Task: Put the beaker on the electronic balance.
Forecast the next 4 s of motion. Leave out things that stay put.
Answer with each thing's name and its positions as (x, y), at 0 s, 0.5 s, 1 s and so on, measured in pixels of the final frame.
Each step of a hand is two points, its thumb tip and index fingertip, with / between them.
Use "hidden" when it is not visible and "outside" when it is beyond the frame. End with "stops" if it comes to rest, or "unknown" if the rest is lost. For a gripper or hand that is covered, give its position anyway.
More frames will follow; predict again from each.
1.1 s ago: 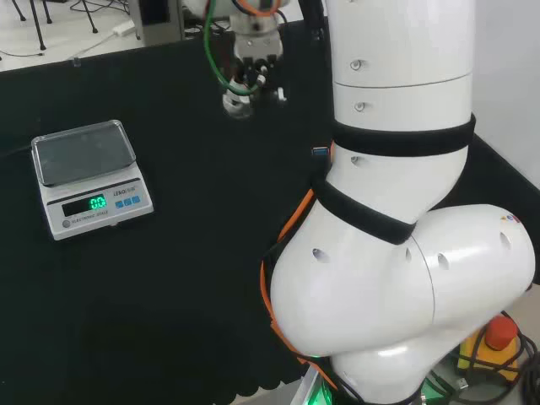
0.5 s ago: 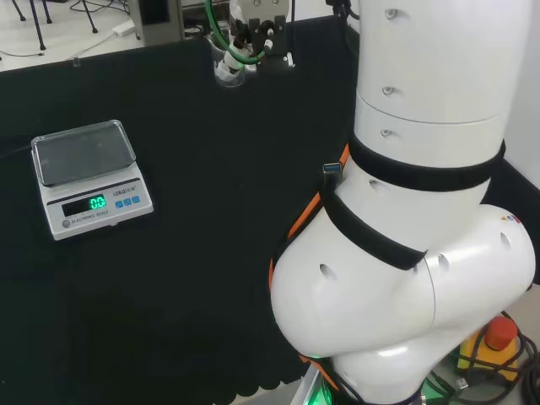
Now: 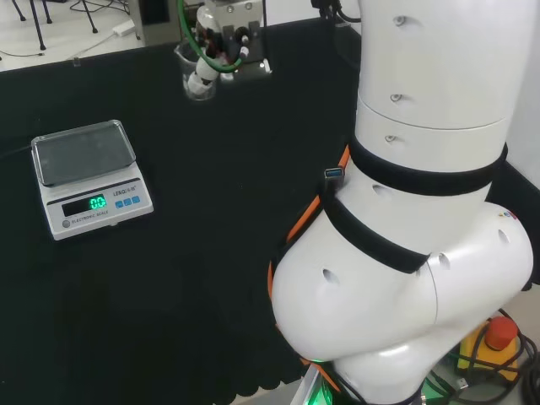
clear glass beaker: (197, 73) (173, 70) (140, 76) (104, 84) (90, 93) (90, 95) (98, 111) (108, 134) (95, 141)
robot hand: (195, 86)/(201, 57) (171, 83)/(177, 54) (139, 90)/(142, 60) (105, 100)/(105, 68) (91, 109)/(88, 77) (89, 110)/(87, 80) (99, 125)/(96, 94) (111, 147)/(104, 115) (101, 153)/(92, 123)

